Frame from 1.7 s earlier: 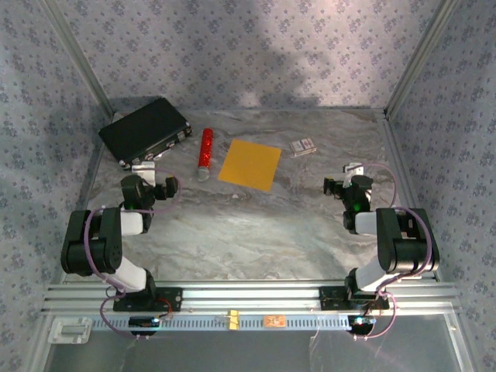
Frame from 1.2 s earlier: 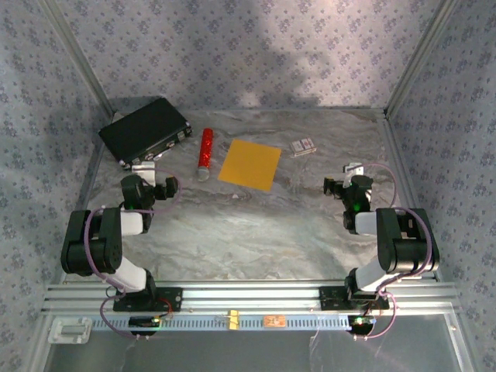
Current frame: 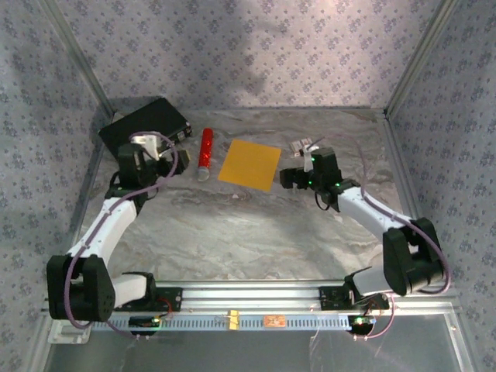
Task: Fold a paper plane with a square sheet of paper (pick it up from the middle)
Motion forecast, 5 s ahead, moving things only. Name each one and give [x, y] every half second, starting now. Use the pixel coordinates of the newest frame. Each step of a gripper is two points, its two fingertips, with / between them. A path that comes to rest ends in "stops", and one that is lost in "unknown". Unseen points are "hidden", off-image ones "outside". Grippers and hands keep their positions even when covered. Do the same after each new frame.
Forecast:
orange square paper sheet: [250, 164] [250, 164] [250, 164] [249, 172] [246, 194] [247, 203] stops
robot's left gripper: [160, 156]/[184, 153] [180, 171]/[206, 173] [158, 180]/[185, 177] [186, 195]/[208, 194] [210, 206]/[233, 209] [214, 202]/[237, 204] [239, 198]/[262, 200] [241, 203]/[265, 206] [237, 202]/[260, 204] stops
robot's right gripper: [284, 174]/[309, 170] [251, 167]/[273, 166] [241, 168]/[260, 169] [243, 176]/[260, 176] [242, 205]/[257, 203] [251, 206]/[268, 206] [288, 200]/[306, 206] [302, 201]/[324, 209] [309, 203]/[331, 212] [306, 209]/[328, 218] [304, 208]/[326, 217]

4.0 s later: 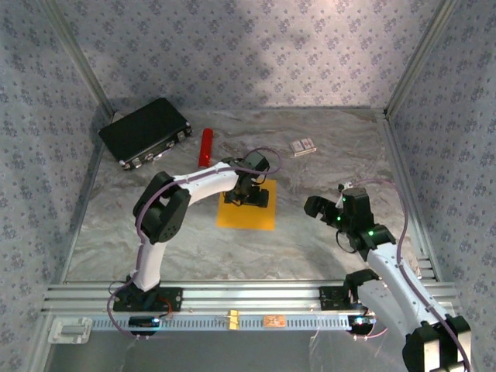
robot's right gripper: [309, 203]/[331, 212] [305, 209]/[328, 218] [304, 208]/[326, 217] stops

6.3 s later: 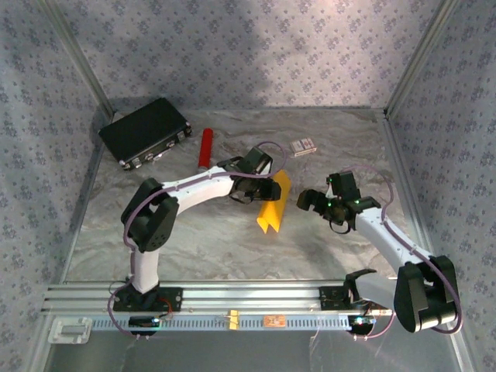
orange square paper sheet: [274, 202] [272, 205] [270, 207] [267, 208] [266, 208] [264, 209] stops
robot's left gripper: [269, 196]/[277, 196] [267, 199]/[274, 197] [263, 205]/[269, 202] [257, 207]/[265, 204] [255, 206]/[268, 203] [250, 206]/[263, 205] [249, 206]/[260, 205] stops
robot's right gripper: [301, 202]/[324, 213] [299, 195]/[319, 206] [295, 193]/[314, 204] [288, 199]/[307, 209] [283, 201]/[303, 211] [280, 202]/[300, 211] stops

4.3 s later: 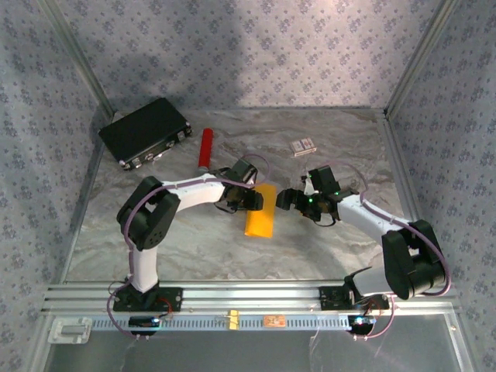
robot's left gripper: [246, 207]/[259, 207] [246, 207]/[259, 207] [246, 207]/[259, 208] [246, 207]/[259, 208] [246, 207]/[259, 208] [246, 207]/[259, 208] [250, 201]/[266, 201] [263, 193]/[263, 193] [268, 197]/[268, 197] [264, 204]/[264, 204] [262, 206]/[262, 206]
robot's right gripper: [278, 204]/[299, 212] [279, 204]/[300, 212] [279, 204]/[301, 212] [280, 206]/[287, 209] [270, 213]/[270, 213] [267, 214]/[267, 214] [274, 212]/[274, 212] stops

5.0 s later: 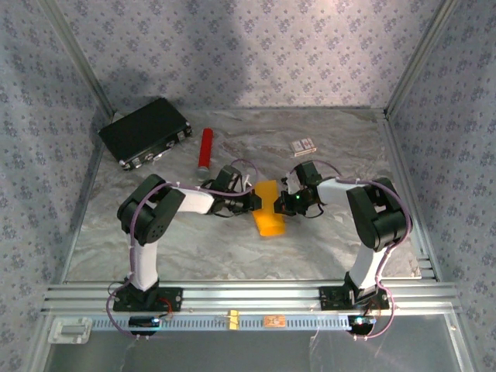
robot's left gripper: [262, 206]/[262, 206] [266, 203]/[267, 203] [260, 214]/[260, 214] [261, 211]/[262, 211] [262, 218]/[263, 218] [260, 220]/[262, 219] [266, 218]/[267, 218] [264, 226]/[265, 226] [264, 222]/[265, 222] [261, 229]/[262, 228] [263, 227]/[264, 227]

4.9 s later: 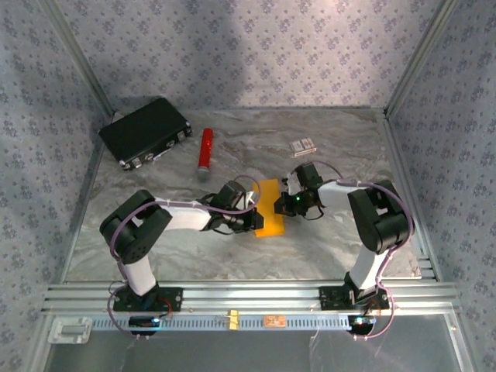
robot's left gripper: [263, 227]/[265, 226] [261, 234]/[262, 234] [261, 234]/[262, 234] [263, 211]/[264, 211] [259, 203]/[260, 202] [258, 207]/[259, 206] [261, 192]/[262, 192] [257, 199]/[258, 198] [259, 191]/[260, 190] [256, 193]/[257, 192] [259, 187]/[260, 187]

